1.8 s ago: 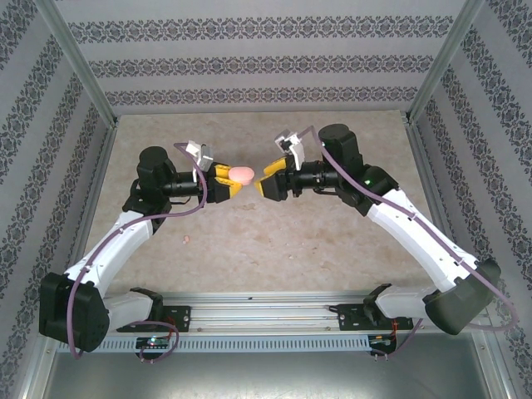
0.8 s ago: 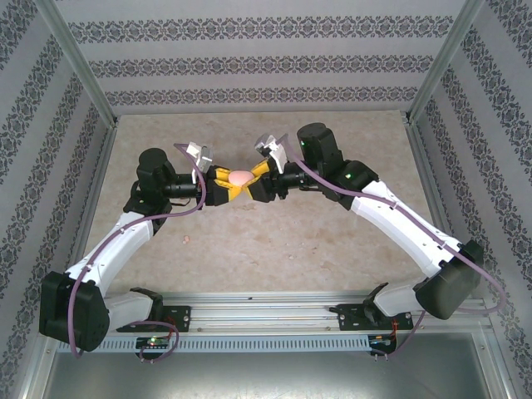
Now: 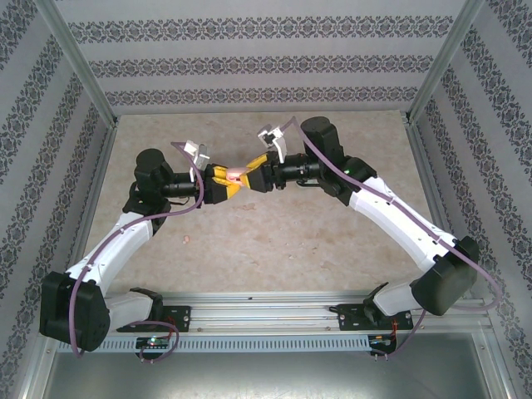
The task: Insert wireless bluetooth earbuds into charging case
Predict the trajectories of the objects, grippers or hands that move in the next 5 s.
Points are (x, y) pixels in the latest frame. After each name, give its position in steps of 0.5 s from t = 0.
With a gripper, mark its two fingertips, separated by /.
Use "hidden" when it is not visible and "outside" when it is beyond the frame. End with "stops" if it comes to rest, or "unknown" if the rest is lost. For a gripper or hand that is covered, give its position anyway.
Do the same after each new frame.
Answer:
pink earbud charging case: (239, 176) (239, 175) (239, 175) (238, 174) (237, 173) (233, 176) (235, 178) (233, 176) (228, 176) (227, 179) (226, 181)
robot's left gripper: (240, 179)/(240, 186) (240, 182)/(240, 189) (240, 181)/(240, 188) (240, 182)/(240, 188) (238, 181)/(238, 188) (238, 180)/(238, 193) (238, 176)/(238, 194) (239, 180)/(238, 191) (228, 172)/(230, 180) (228, 175)/(229, 183) (228, 178)/(228, 186)
robot's right gripper: (241, 178)/(245, 170) (237, 166)/(242, 159) (234, 168)/(237, 165) (233, 168)/(235, 166) (232, 166)/(233, 165) (228, 170)/(229, 168) (231, 171)/(232, 170) (232, 171)/(232, 170) (232, 173)/(239, 164) (232, 177)/(241, 167) (229, 185)/(237, 174)

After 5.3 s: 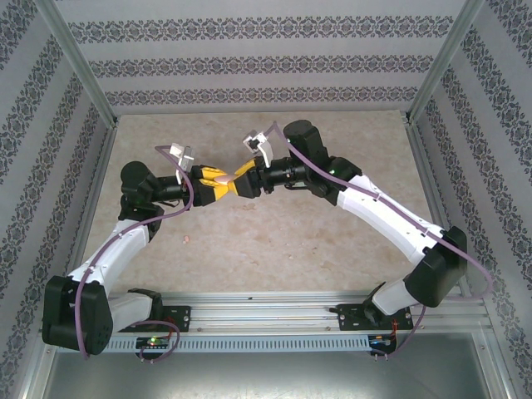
robot's right gripper: (228, 186)/(234, 177) (228, 173)/(233, 167) (226, 180)/(231, 172) (226, 185)/(231, 175) (224, 189)/(230, 179) (226, 184)/(229, 178) (226, 179)/(228, 175) (226, 180)/(228, 176) (226, 184)/(228, 179) (225, 179)/(228, 176) (224, 176)/(226, 174)

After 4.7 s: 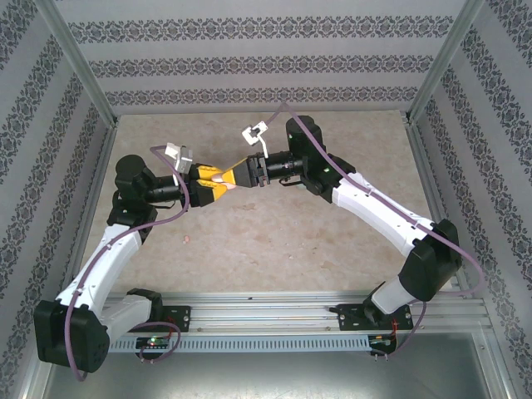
pink earbud charging case: (224, 181) (224, 181) (224, 180) (224, 180) (225, 180) (227, 180) (227, 180) (224, 179) (231, 171) stops
robot's left gripper: (226, 178)/(226, 187) (224, 178)/(226, 188) (224, 178)/(226, 187) (227, 181)/(228, 191) (227, 183)/(228, 193) (227, 176)/(229, 188) (227, 175)/(230, 188) (228, 164)/(234, 188) (230, 167)/(232, 184) stops
robot's right gripper: (224, 177)/(226, 175) (224, 175)/(225, 174) (224, 171)/(225, 173) (223, 171)/(227, 174) (240, 180)/(248, 170) (231, 177)/(242, 178) (224, 175)/(230, 179) (224, 174)/(226, 176) (231, 165)/(232, 167) stops

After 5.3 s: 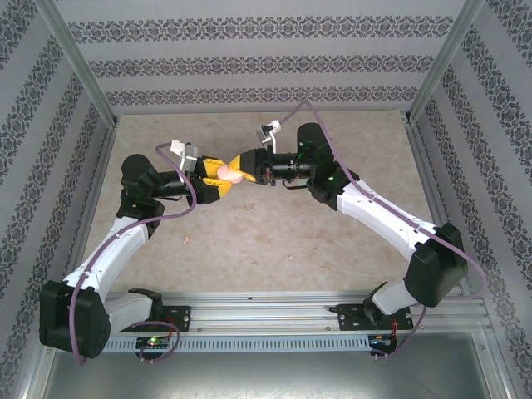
robot's right gripper: (230, 168)/(232, 170) (230, 166)/(235, 172) (245, 184)/(253, 167) (237, 194)/(244, 176) (237, 188)/(241, 176) (234, 186)/(238, 175) (236, 183)/(238, 175) (236, 171)/(240, 166) (236, 156)/(243, 151) (239, 148)/(252, 147) (241, 178)/(256, 162)

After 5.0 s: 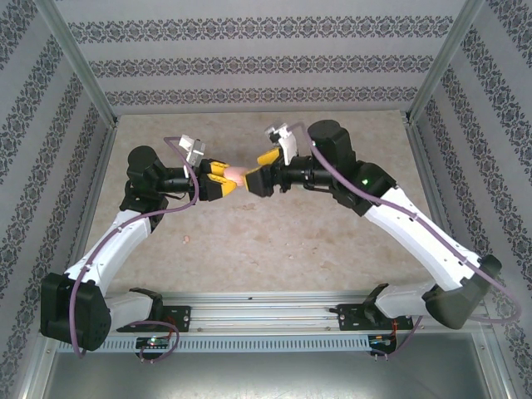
robot's left gripper: (237, 175)/(236, 183) (236, 175)/(235, 183) (236, 174)/(236, 181) (236, 175)/(235, 183) (235, 176)/(235, 184) (234, 180)/(234, 188) (234, 179)/(235, 187) (235, 179)/(234, 186) (234, 176)/(234, 193) (233, 178)/(233, 196) (234, 175)/(234, 191)
robot's right gripper: (241, 177)/(256, 161) (239, 186)/(254, 164) (244, 176)/(258, 158) (236, 170)/(244, 161) (233, 167)/(236, 165) (230, 166)/(239, 159) (229, 167)/(239, 160) (230, 170)/(237, 164) stops

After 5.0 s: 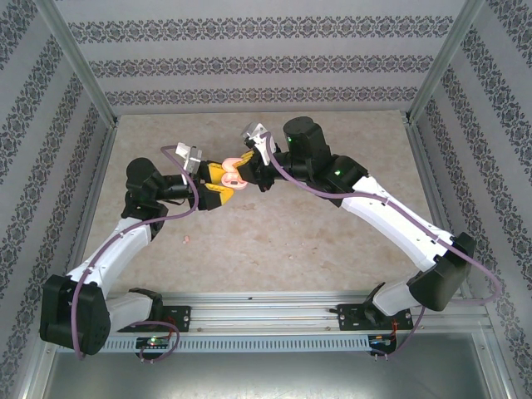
pink earbud charging case: (234, 174) (234, 175) (233, 175) (232, 176) (229, 174) (223, 169) (212, 162) (203, 155) (197, 150) (190, 145) (186, 142)
robot's left gripper: (234, 175)/(234, 190) (234, 175)/(234, 190) (234, 179)/(233, 187) (233, 179)/(232, 187) (231, 177)/(231, 185) (223, 173)/(224, 179) (212, 169)/(215, 173) (201, 155)/(206, 157) (190, 152)/(196, 153) (188, 150)/(194, 150) (186, 149)/(192, 150)
robot's right gripper: (232, 167)/(233, 165) (231, 168)/(232, 166) (230, 169)/(231, 167) (225, 173)/(233, 161) (224, 171)/(233, 160) (232, 160)/(242, 153) (240, 174)/(251, 174) (207, 217)/(216, 219) (171, 237)/(178, 238) (176, 234)/(186, 235) (173, 233)/(184, 234)

